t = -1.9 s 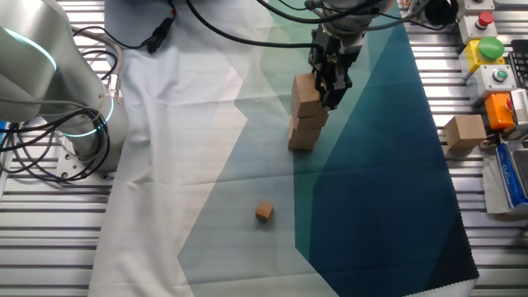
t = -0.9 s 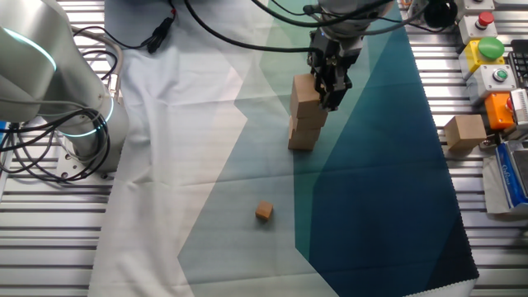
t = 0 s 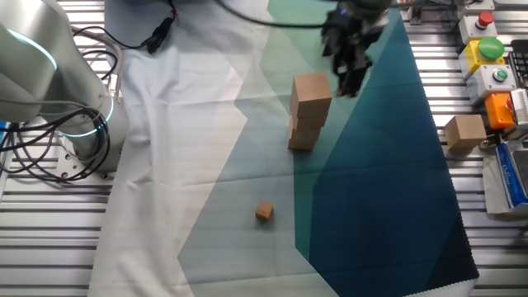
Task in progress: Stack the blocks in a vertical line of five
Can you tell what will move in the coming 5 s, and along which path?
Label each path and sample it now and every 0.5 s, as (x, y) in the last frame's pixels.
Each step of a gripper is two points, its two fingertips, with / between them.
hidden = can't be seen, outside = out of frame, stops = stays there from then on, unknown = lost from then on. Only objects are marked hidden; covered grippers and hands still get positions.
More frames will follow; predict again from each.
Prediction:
gripper: (327, 56)/(339, 93) (346, 46)/(356, 77) (362, 49)/(369, 68) (374, 59)/(375, 60) (376, 60)/(376, 60) (375, 58)/(375, 58) (375, 58)/(375, 58) (375, 58)/(375, 58) (375, 54)/(376, 56) (365, 33)/(375, 48) (356, 19)/(366, 40)

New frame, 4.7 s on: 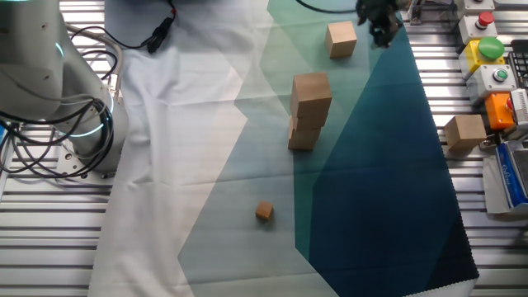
large wooden cube: (341, 40) (341, 40) (341, 40) (341, 40) (341, 40) (340, 40) (340, 40) (342, 39) (344, 37) (349, 34) (343, 25)
gripper: (360, 24)/(372, 45) (351, 19)/(361, 39) (346, 8)/(359, 40) (345, 13)/(358, 46) (344, 13)/(355, 46) (343, 19)/(351, 46) (342, 22)/(349, 48) (342, 24)/(349, 47) (345, 26)/(350, 44) (352, 20)/(359, 39) (349, 11)/(357, 33)

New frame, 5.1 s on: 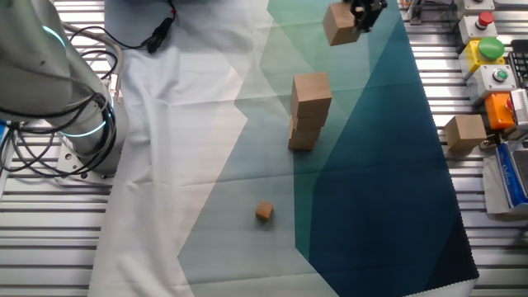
large wooden cube: (342, 23) (325, 25) (319, 26) (317, 26) (316, 28) (314, 31) (312, 41) (311, 55) (310, 69) (311, 73) (313, 73)
gripper: (346, 8)/(355, 31) (328, 9)/(338, 34) (321, 10)/(331, 34) (320, 9)/(331, 33) (319, 9)/(332, 33) (321, 10)/(330, 34) (313, 24)/(323, 50) (311, 39)/(322, 66) (312, 50)/(323, 78) (315, 52)/(324, 80) (317, 54)/(324, 83)

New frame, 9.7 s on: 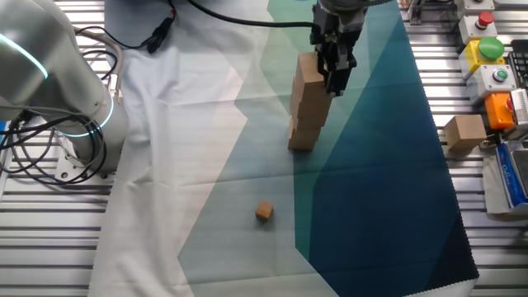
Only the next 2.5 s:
gripper: (321, 55)/(329, 87) (319, 48)/(330, 87) (330, 39)/(344, 77) (346, 27)/(361, 64) (371, 18)/(384, 47) (381, 22)/(387, 35)

